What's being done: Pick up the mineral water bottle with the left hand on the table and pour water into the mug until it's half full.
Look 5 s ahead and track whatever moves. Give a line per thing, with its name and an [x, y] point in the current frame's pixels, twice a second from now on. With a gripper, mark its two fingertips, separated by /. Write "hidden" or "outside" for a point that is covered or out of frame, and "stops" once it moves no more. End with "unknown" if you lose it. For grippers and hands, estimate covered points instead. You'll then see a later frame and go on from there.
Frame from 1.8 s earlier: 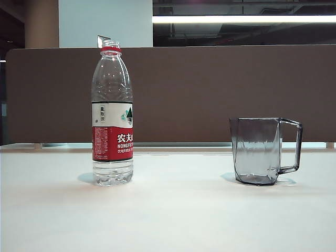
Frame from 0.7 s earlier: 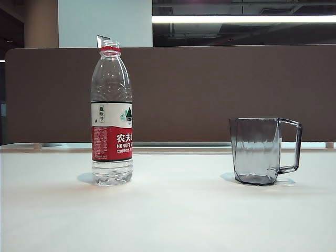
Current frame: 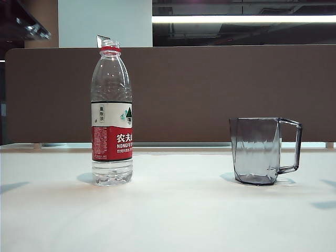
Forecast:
clear plastic water bottle with red and white label: [112, 115] [112, 115] [112, 115] [112, 115] [112, 115] [112, 115] [110, 115] [110, 114] [126, 97] [157, 95] [189, 105]
robot's left gripper: [44, 35]/[46, 34] [53, 55]/[90, 39] [73, 78]/[111, 66] [86, 99]/[124, 91] [97, 117]/[134, 111] [105, 116]/[141, 110] [110, 114]/[135, 111] [113, 113]/[132, 110] [128, 97]/[146, 95] [161, 91]/[178, 93] [191, 94]/[207, 99]
robot's right gripper: outside outside outside outside outside outside outside outside [322, 3]/[322, 3] [323, 9]/[323, 9] [323, 9]/[323, 9]

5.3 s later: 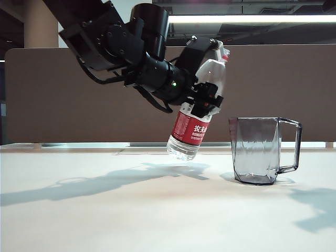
clear plastic water bottle with red and white label: [200, 106] [202, 114] [203, 111] [208, 110] [208, 110] [206, 109] [207, 105] [205, 106] stops
robot's left gripper: [202, 102]/[218, 109] [208, 109]/[219, 122] [210, 105]/[217, 122] [219, 104]/[225, 122] [215, 104]/[217, 123] [216, 103]/[216, 123] [217, 96]/[217, 117] [217, 99]/[216, 120] [211, 100]/[210, 120] stops

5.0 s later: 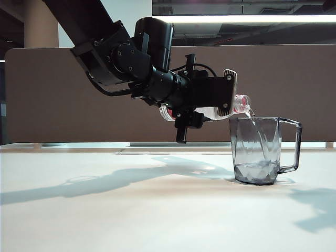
clear plastic water bottle with red and white label: [202, 107] [202, 107] [202, 106] [202, 106] [202, 106] [202, 106] [202, 105] [200, 106] [174, 89] [147, 72] [115, 66]
robot's left gripper: [212, 99]/[210, 119] [212, 99]/[210, 119] [212, 98]/[210, 118] [212, 98]/[210, 118] [212, 97]/[210, 117] [212, 97]/[210, 117] [212, 97]/[211, 117] [210, 101]/[212, 120] [202, 86]/[211, 102] [159, 68]/[173, 76] [121, 60]/[138, 63]

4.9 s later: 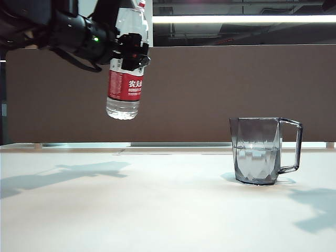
clear plastic water bottle with red and white label: [129, 60] [94, 82] [74, 107] [82, 113] [84, 115] stops
robot's left gripper: [130, 58]/[146, 61] [92, 80]/[110, 83] [78, 104]/[97, 103] [81, 104]/[101, 102] [86, 114]/[105, 111] [86, 114]/[105, 111] [77, 116]/[115, 111] [69, 106]/[107, 102] [53, 103]/[93, 99] [35, 70]/[55, 66] [15, 50]/[18, 49]
robot's right gripper: [323, 8]/[323, 8] [323, 8]/[323, 8] [323, 8]/[323, 8] [323, 8]/[323, 8] [323, 8]/[323, 8] [323, 8]/[323, 8] [323, 8]/[323, 8] [323, 8]/[323, 8] [328, 0]/[328, 0] outside outside

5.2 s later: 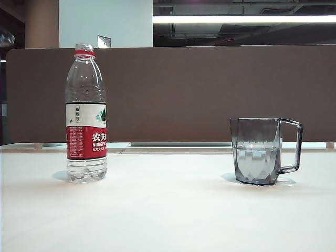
robot's left gripper: [3, 37]/[6, 36] outside outside outside outside outside stops

